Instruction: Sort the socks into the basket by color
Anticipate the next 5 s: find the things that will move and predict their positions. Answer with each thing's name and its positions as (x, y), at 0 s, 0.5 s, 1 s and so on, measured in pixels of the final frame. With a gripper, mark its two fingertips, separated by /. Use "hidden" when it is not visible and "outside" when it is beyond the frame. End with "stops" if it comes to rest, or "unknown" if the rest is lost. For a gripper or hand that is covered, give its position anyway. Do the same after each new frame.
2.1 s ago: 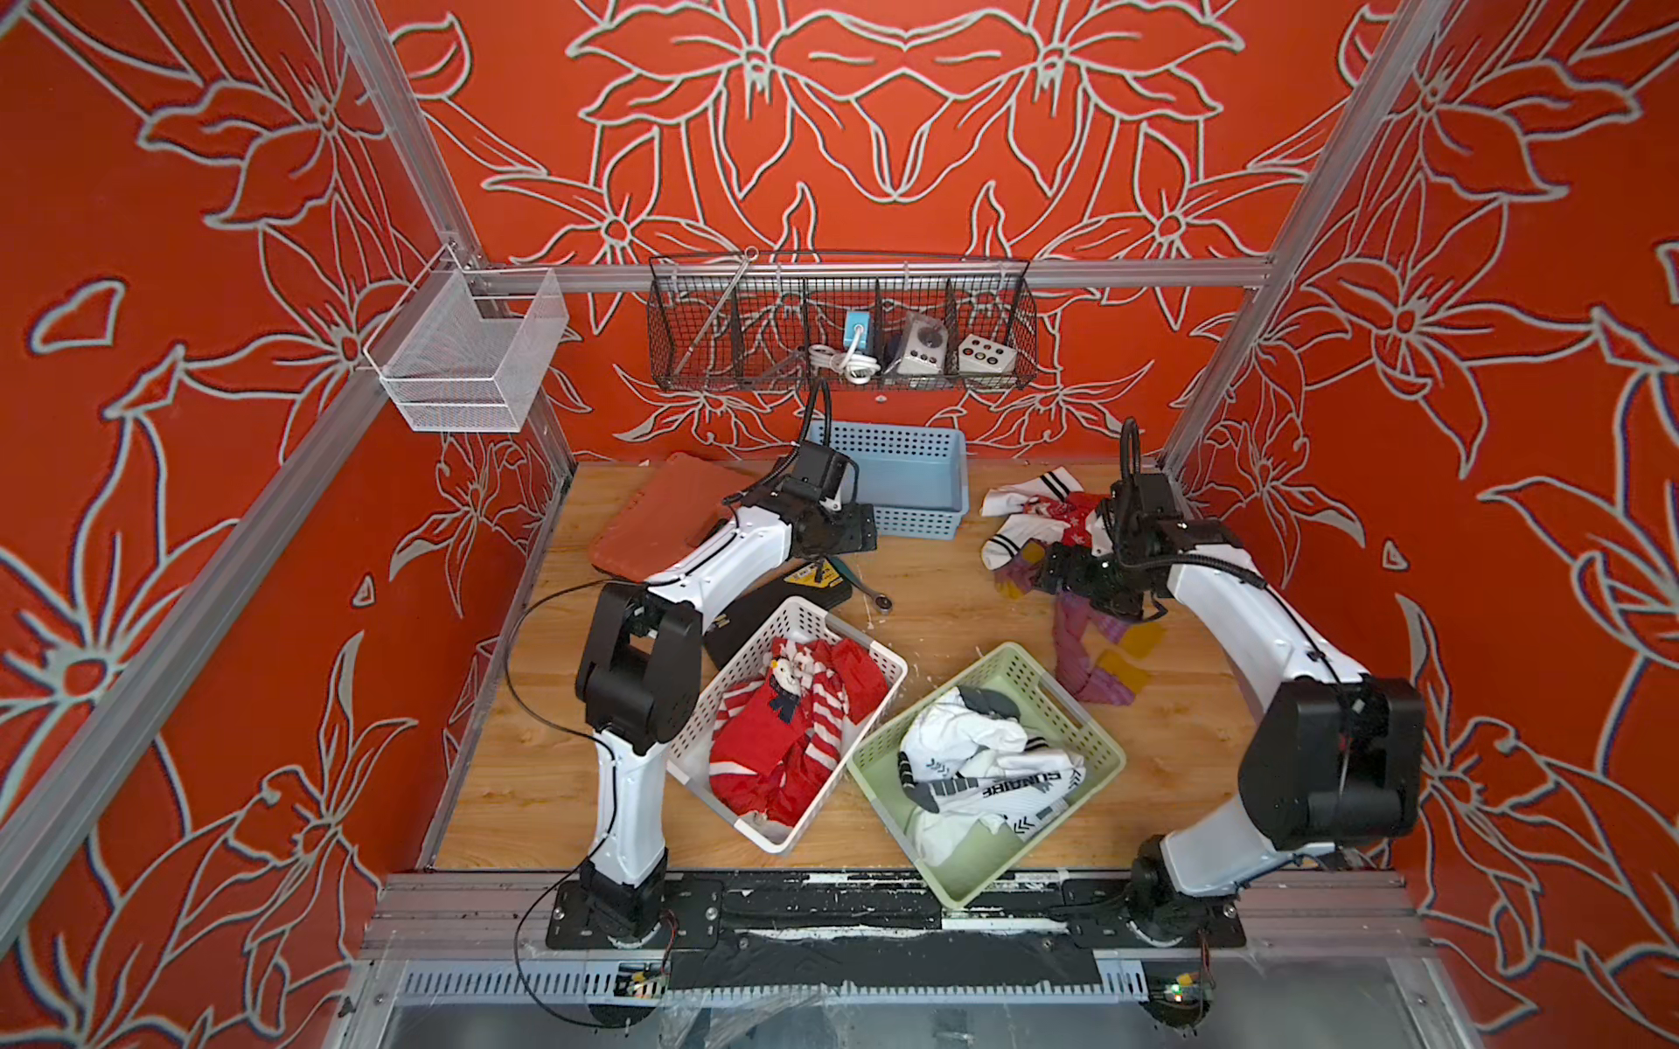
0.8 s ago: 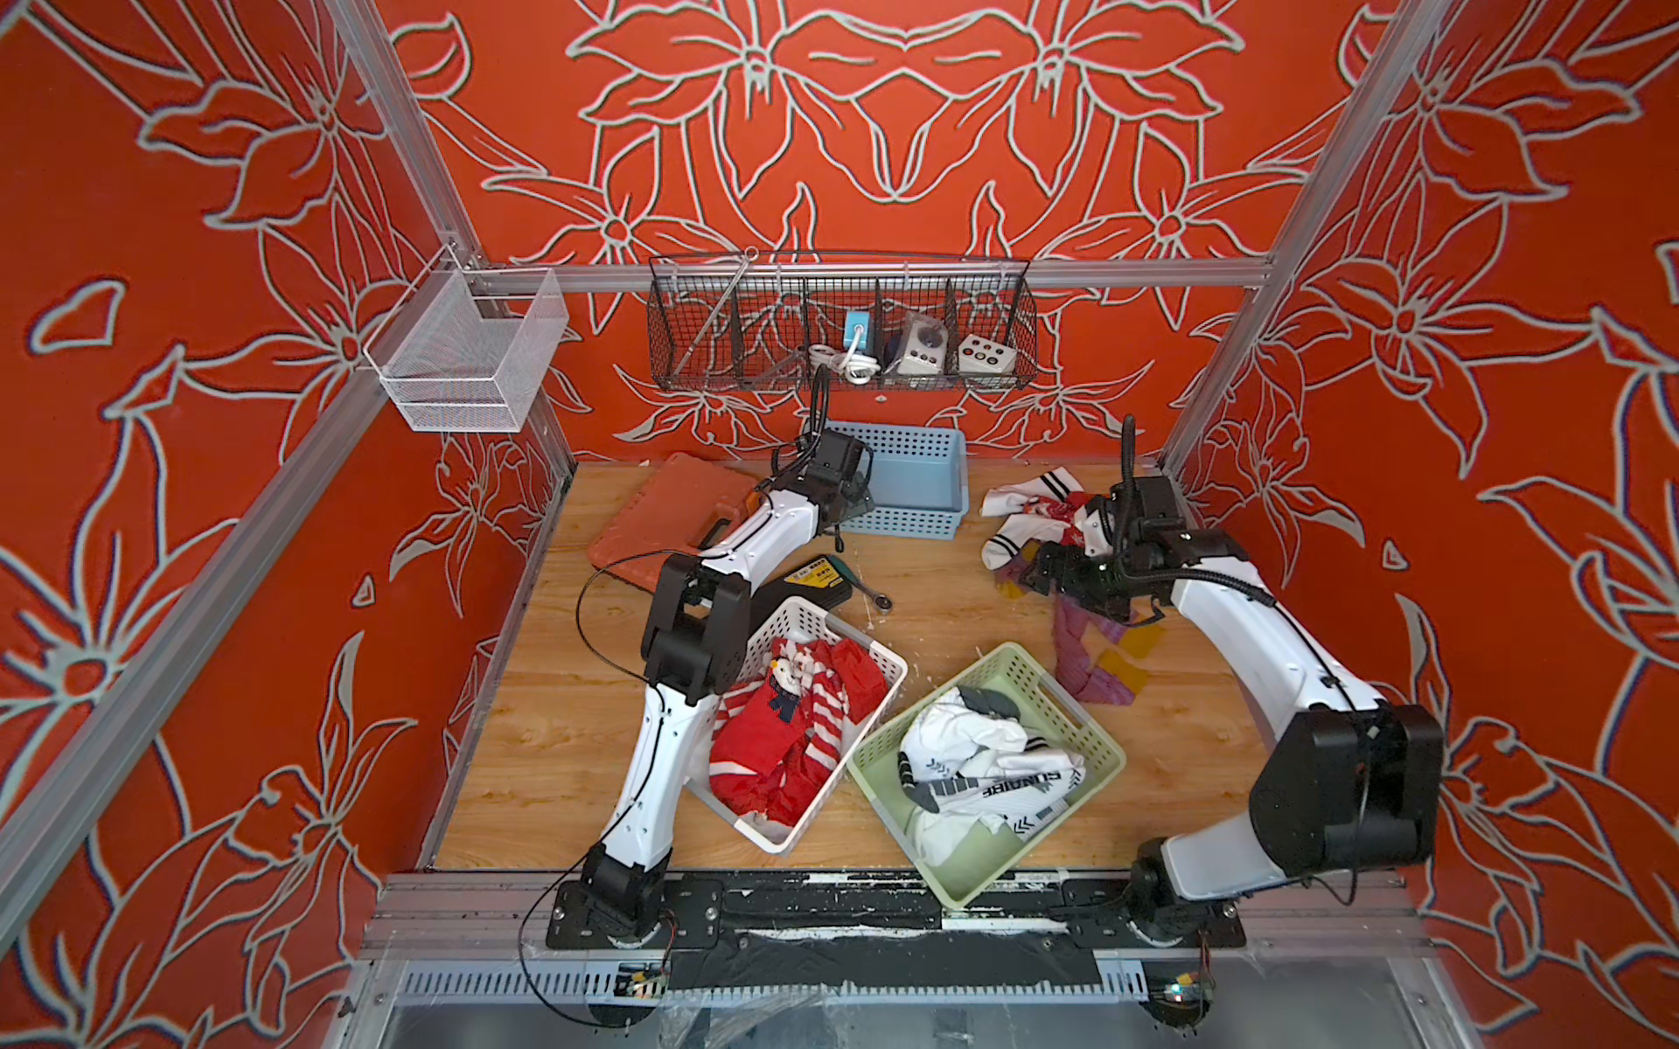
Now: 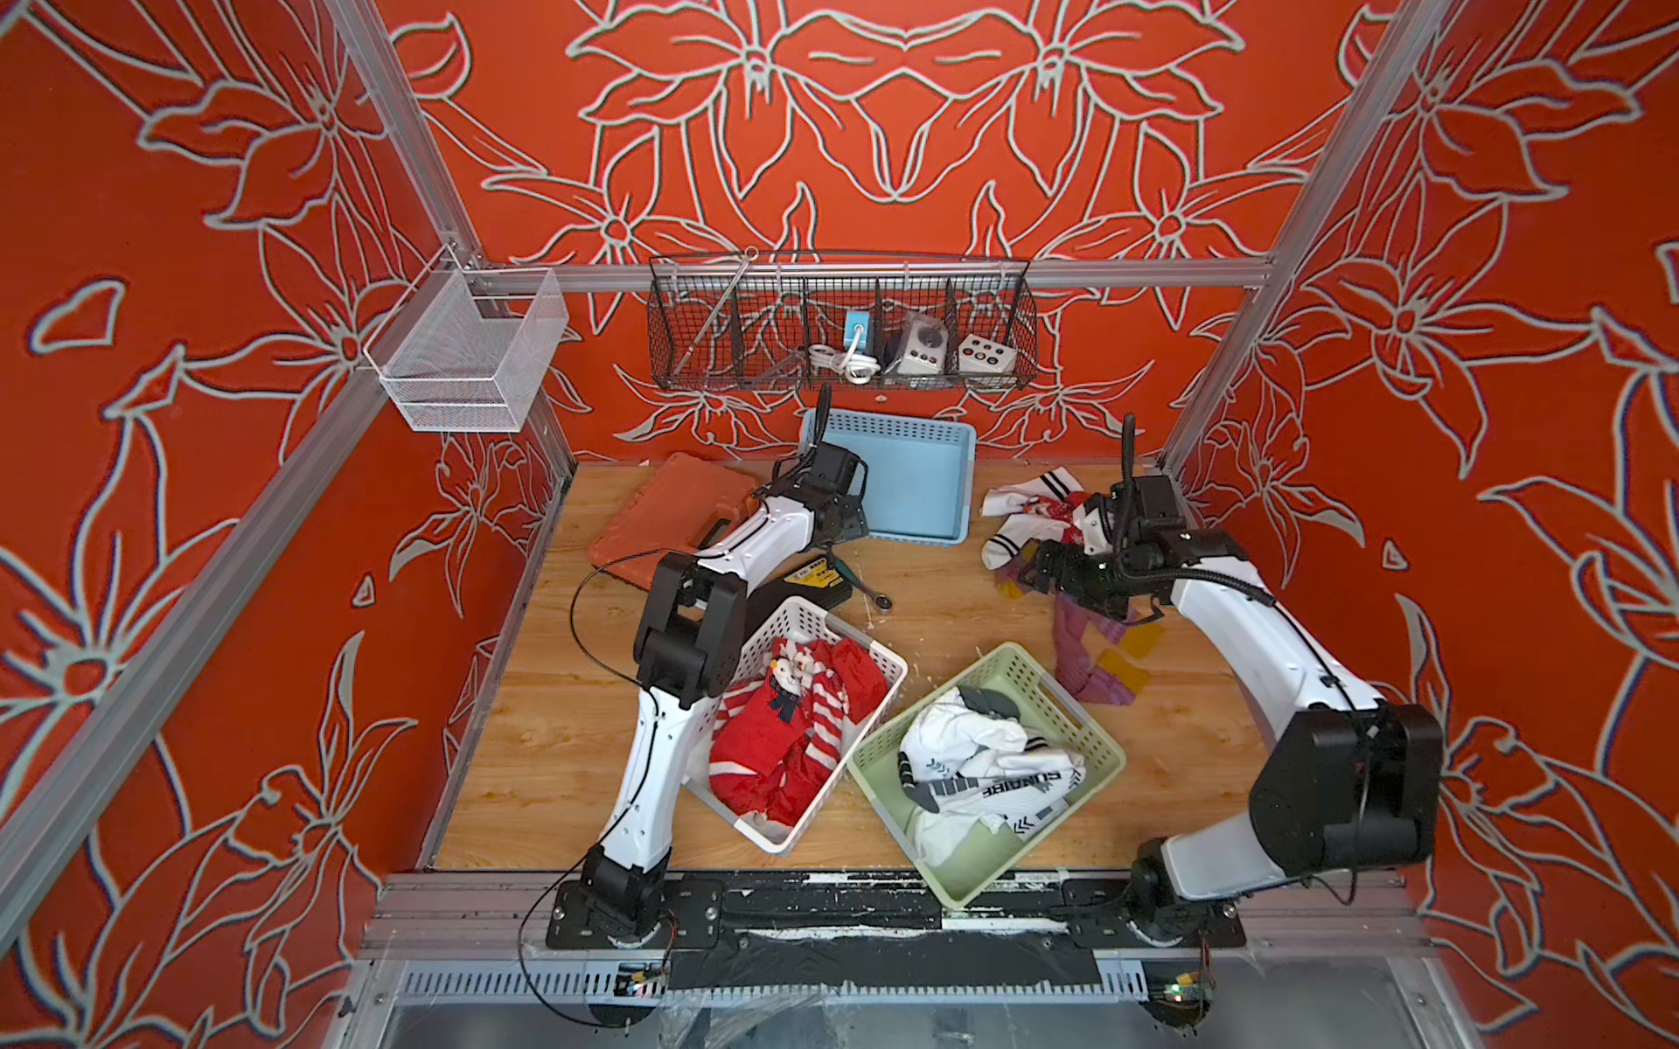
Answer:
purple and yellow sock: (1089, 653) (1089, 653) (1089, 653) (1089, 653) (1082, 646) (1070, 632) (1044, 571) (999, 501) (950, 491) (936, 511) (905, 496)
left gripper: (858, 530)/(863, 522) (855, 535)/(860, 526) (858, 531)/(862, 514) (862, 539)/(864, 514) (860, 559)/(867, 535) (858, 564)/(868, 540) (878, 568)/(891, 544) (890, 580)/(905, 554) (912, 574)/(930, 545) (915, 541)/(929, 511) (899, 510)/(905, 488)
right gripper: (1018, 556)/(1023, 582) (1016, 557)/(1021, 583) (1023, 566)/(1028, 592) (1043, 594)/(1050, 619) (1049, 612)/(1058, 631) (1055, 608)/(1060, 619) (1046, 536)/(1048, 547) (997, 471)/(1000, 481) (944, 460)/(947, 470) (930, 473)/(933, 487) (965, 506)/(973, 530)

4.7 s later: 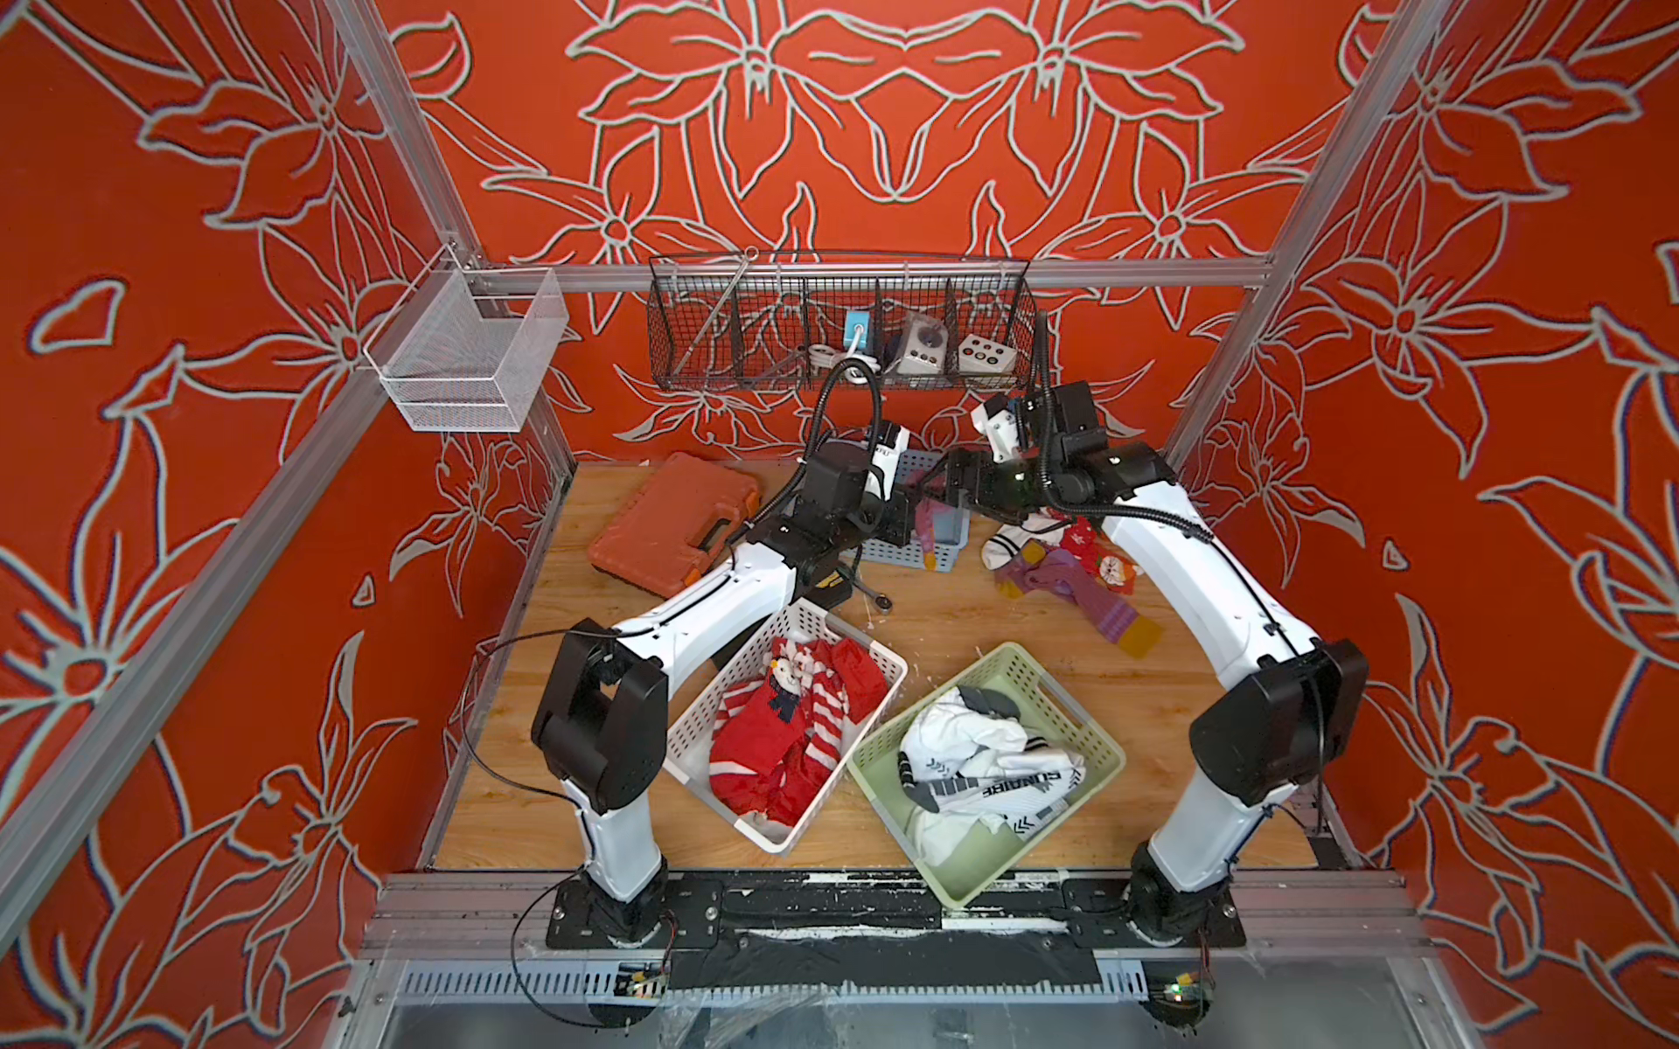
purple and yellow sock: (929, 517) (889, 483) (895, 504) (895, 509) (889, 509) (889, 509) (889, 509) (889, 509) (889, 509) hidden hidden
purple and yellow sock: (1083, 598) (1083, 598) (1083, 598) (1083, 598) (1083, 598) (1082, 599) (1074, 598) (1051, 572) (1028, 552) (1002, 543) (993, 536)
left gripper: (913, 527)/(923, 501) (889, 498)/(892, 480) (897, 498)/(902, 483) (900, 514)/(910, 488) (889, 525)/(900, 499) (879, 559)/(892, 535) (884, 559)/(898, 535) (913, 563)/(930, 537) (946, 574)/(968, 546) (968, 580)/(994, 548) (983, 591)/(1007, 561)
right gripper: (921, 475)/(926, 496) (994, 527)/(1005, 553) (1005, 535)/(1015, 561) (1026, 538)/(1034, 564) (1031, 543)/(1042, 566) (1041, 556)/(1053, 575) (1050, 566)/(1058, 576) (1054, 551)/(1059, 559) (1036, 538)/(1039, 548) (1015, 527)/(1018, 535) (1002, 521)/(1005, 531)

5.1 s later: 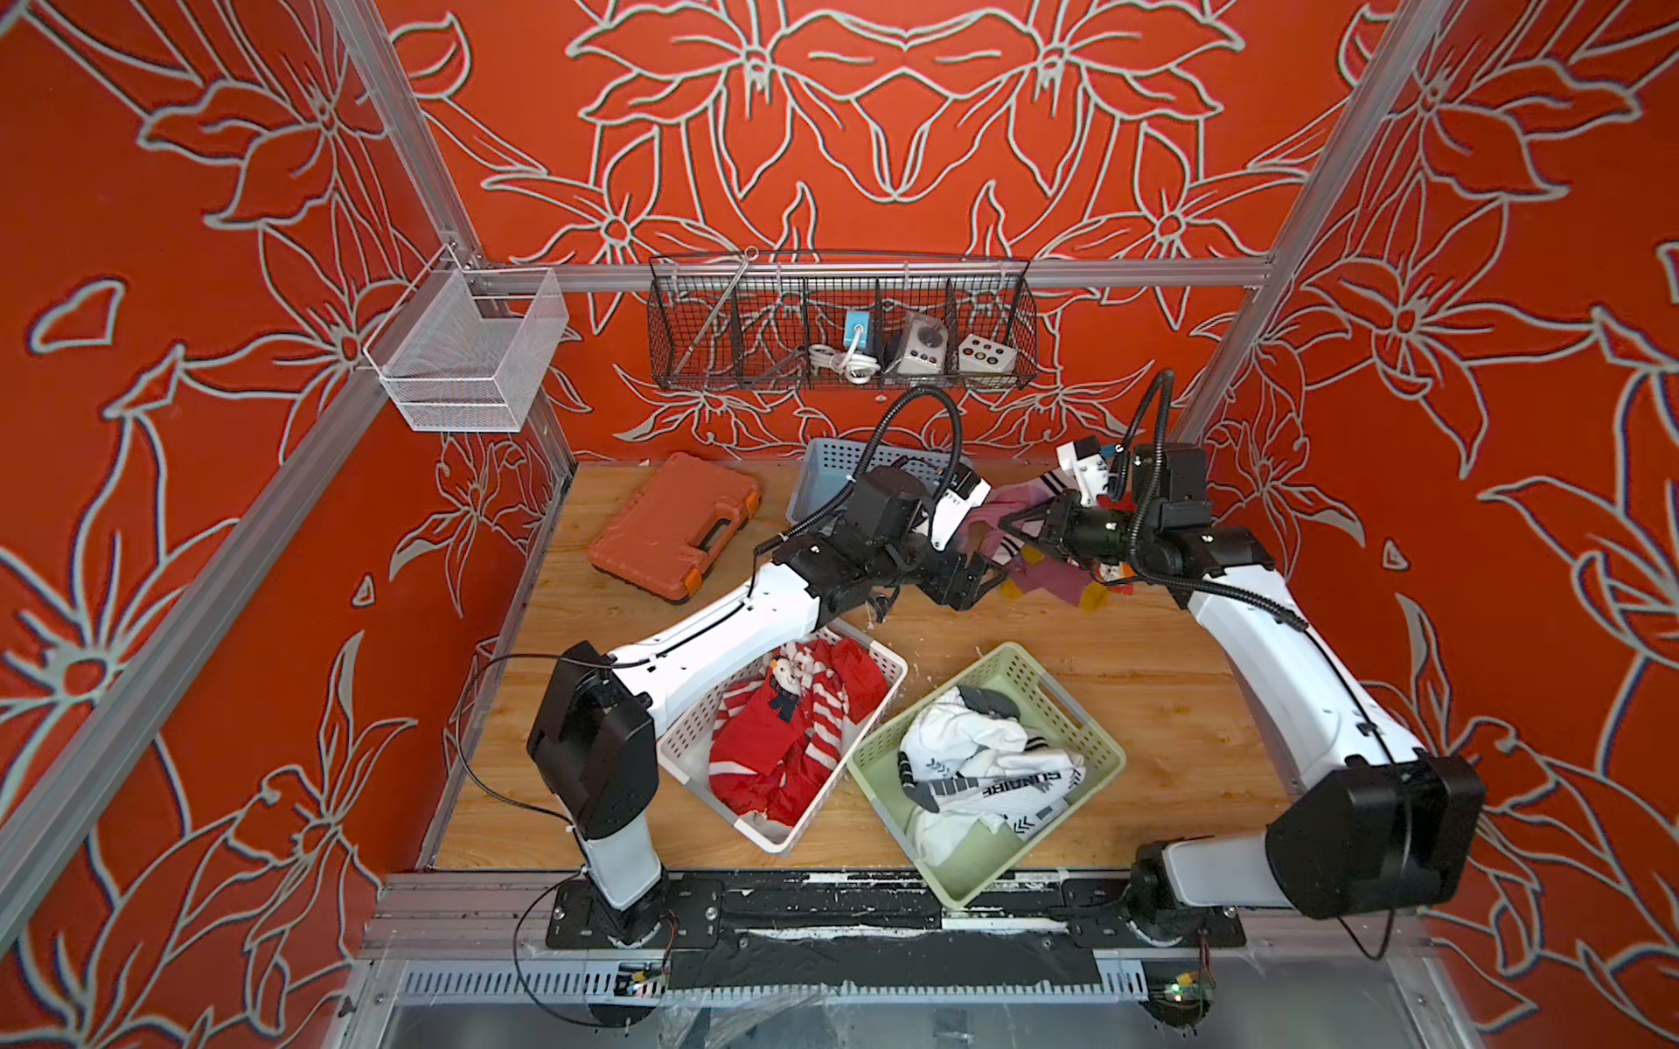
purple and yellow sock: (992, 535) (981, 538) (961, 553) (930, 543) (899, 497) (874, 497) (874, 511) stops
left gripper: (986, 593)/(1010, 564) (972, 580)/(989, 561) (954, 571)/(964, 558) (930, 535)/(938, 521) (900, 486)/(907, 472) (879, 484)/(887, 467) (880, 506)/(890, 483) (885, 519)/(895, 494) (874, 534)/(884, 510) (863, 551)/(874, 527) (863, 551)/(874, 527)
right gripper: (1000, 519)/(1002, 530) (987, 516)/(992, 531) (984, 505)/(995, 527) (993, 490)/(1009, 519) (1001, 491)/(1016, 520) (1003, 495)/(1019, 523) (1012, 504)/(1027, 530) (1031, 519)/(1045, 544) (1053, 541)/(1069, 564) (1059, 556)/(1076, 576) (1070, 572)/(1081, 582)

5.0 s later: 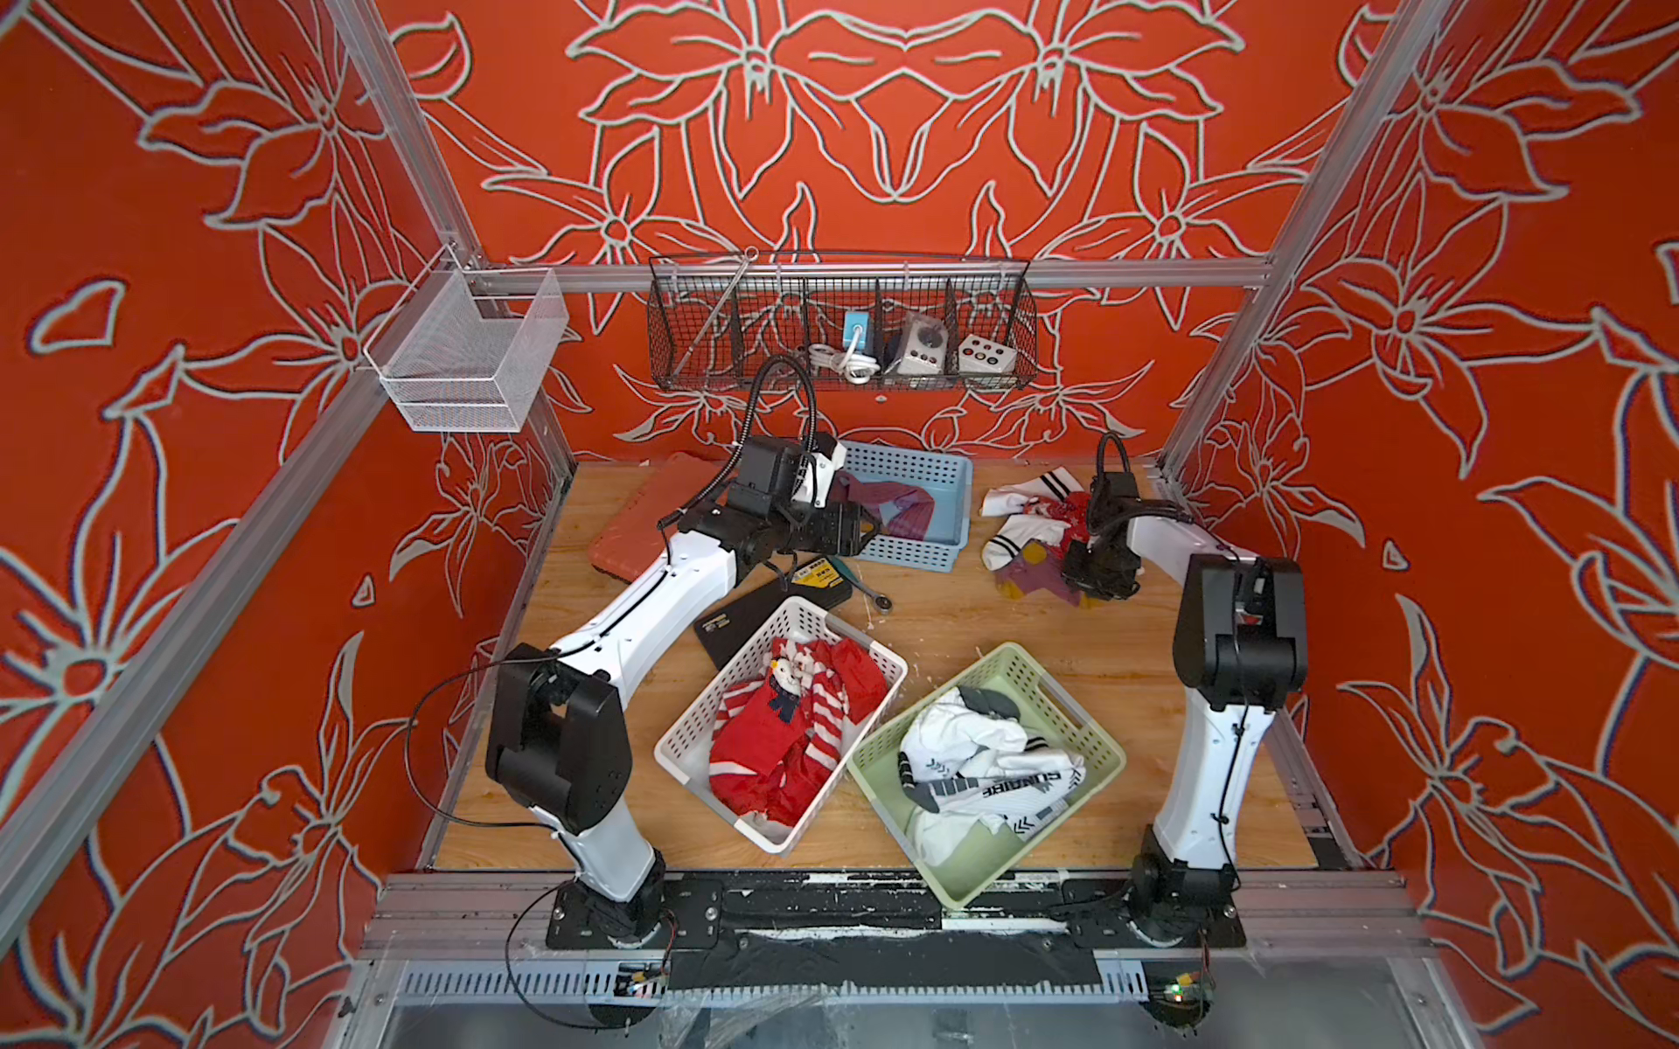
purple and yellow sock: (1052, 574) (1052, 572) (1055, 561) (1055, 538) (1010, 551) (973, 545) (976, 528) (974, 500) (963, 496) (943, 501) (905, 490)
left gripper: (863, 551)/(874, 527) (871, 545)/(884, 522) (900, 559)/(916, 535) (929, 564)/(952, 538) (952, 548)/(984, 522) (973, 546)/(1002, 522) (991, 556)/(1020, 533) (960, 573)/(989, 542) (950, 569)/(974, 540) (930, 518)/(941, 494) (901, 482)/(907, 464)
right gripper: (1070, 572)/(1081, 582) (1068, 572)/(1076, 580) (1076, 548)/(1081, 559) (1062, 527)/(1068, 538) (1023, 509)/(1026, 519) (989, 490)/(994, 498) (983, 482)/(988, 492) (988, 461)/(994, 469) (984, 459)/(989, 467) (979, 466)/(989, 484) (1028, 467)/(1043, 494)

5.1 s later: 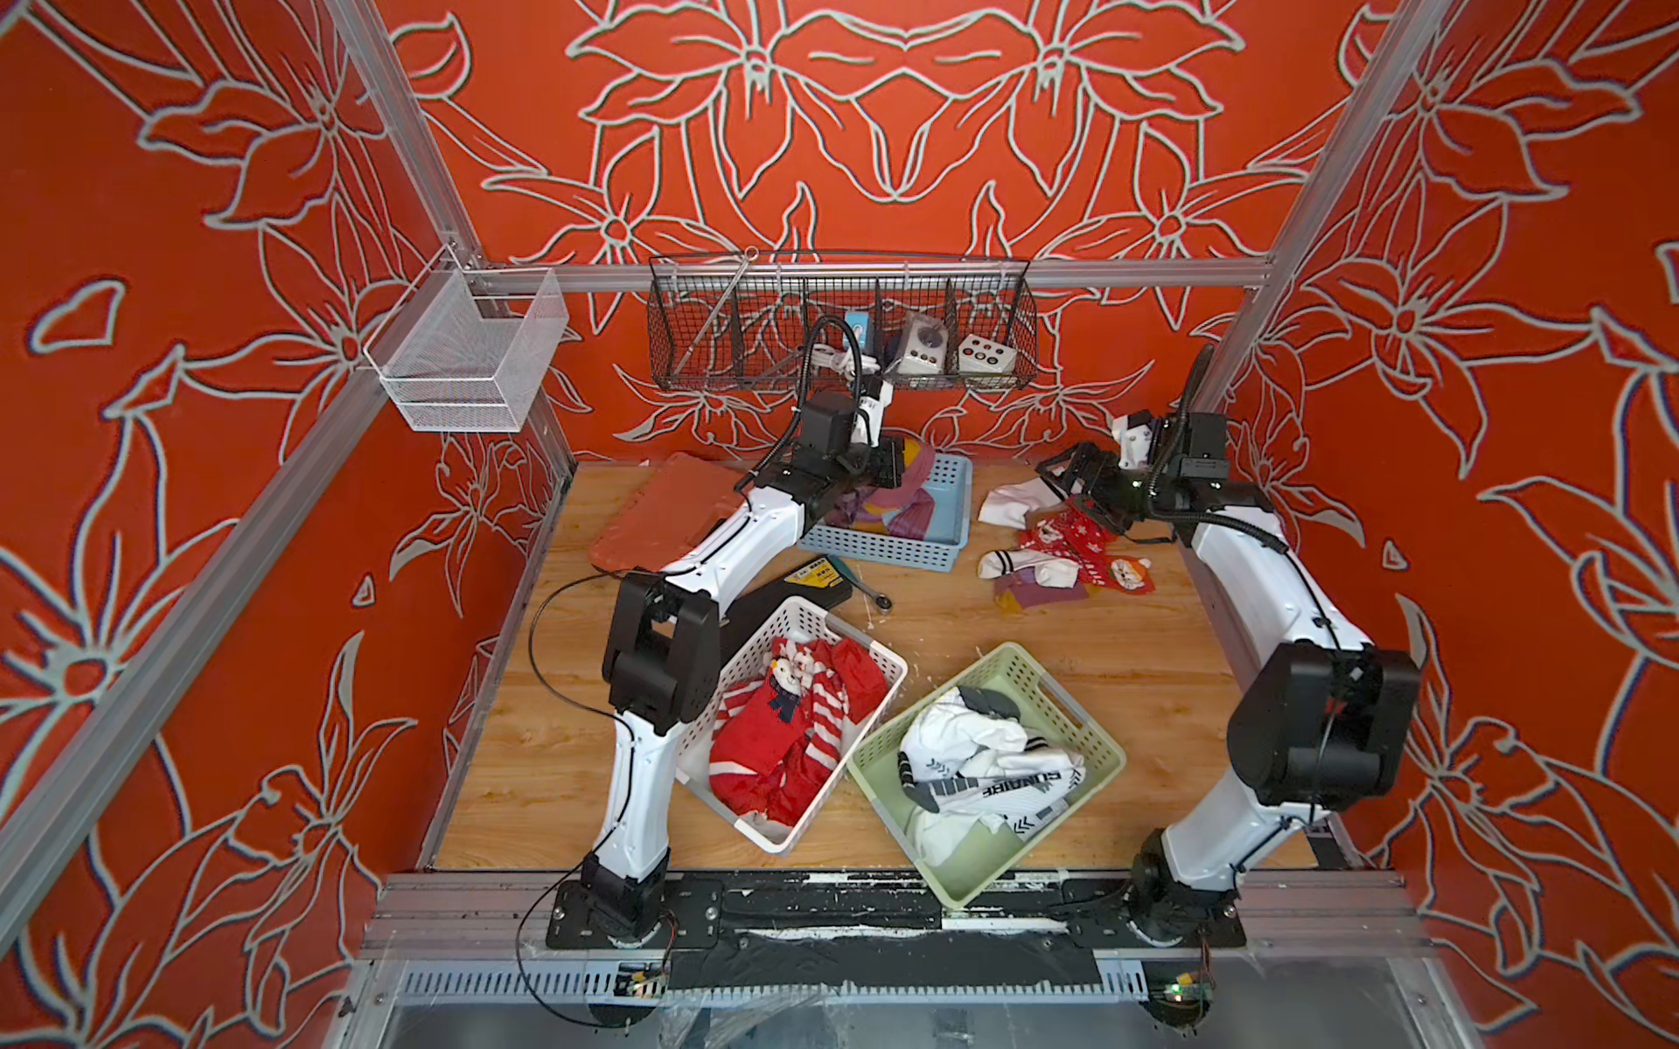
purple and yellow sock: (1039, 587) (1039, 587) (1039, 587) (1039, 586) (1033, 564) (1018, 511) (1000, 502) (979, 489) (933, 490) (886, 500) (878, 504)
red Christmas sock: (1097, 561) (1097, 561) (1097, 561) (1088, 565) (1071, 575) (1060, 585) stops
left gripper: (895, 475)/(900, 459) (889, 488)/(897, 469) (890, 516)/(901, 489) (887, 526)/(898, 500) (893, 548)/(908, 524) (929, 561)/(950, 535) (965, 561)/(987, 532) (971, 545)/(988, 519) (930, 516)/(938, 497) (900, 505)/(908, 485) (908, 522)/(921, 497)
right gripper: (1039, 467)/(1055, 496) (1028, 527)/(1041, 551) (1002, 560)/(1019, 581) (1005, 574)/(1022, 588) (1015, 557)/(1025, 565) (1028, 493)/(1031, 504) (994, 485)/(998, 495) (967, 480)/(975, 493) (979, 479)/(992, 499) (1002, 492)/(1017, 517) (1008, 530)/(1022, 553)

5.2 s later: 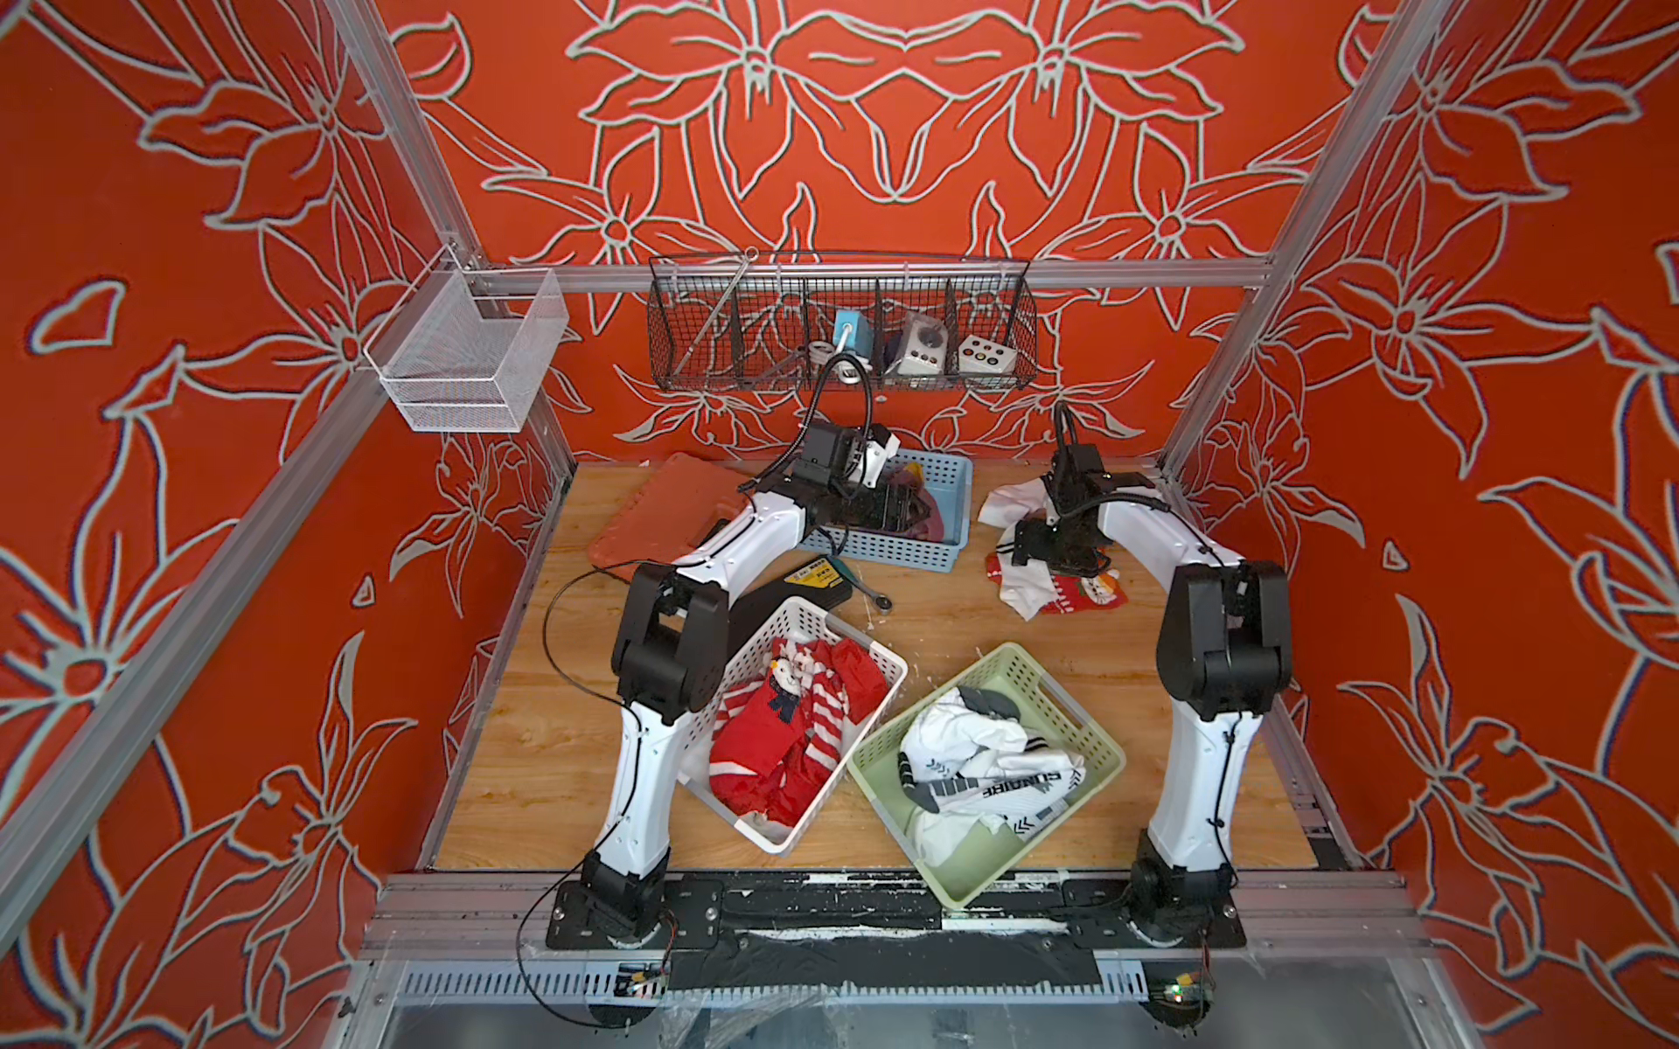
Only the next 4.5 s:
white sock with black stripes: (1023, 572) (1018, 572) (1031, 557) (1013, 614) (973, 718) (971, 737) stops
left gripper: (913, 527)/(926, 504) (895, 543)/(910, 522) (883, 554)/(901, 533) (877, 562)/(893, 541) (876, 564)/(889, 543) (876, 569)/(889, 547) (876, 574)/(889, 551) stops
right gripper: (1013, 540)/(1026, 564) (1018, 553)/(1028, 564) (1035, 535)/(1041, 545) (1021, 592)/(1026, 602) (977, 688)/(983, 699) (965, 704)/(976, 718) (959, 709)/(977, 726) (967, 648)/(988, 664) (986, 611)/(1007, 628) (1005, 574)/(1026, 591)

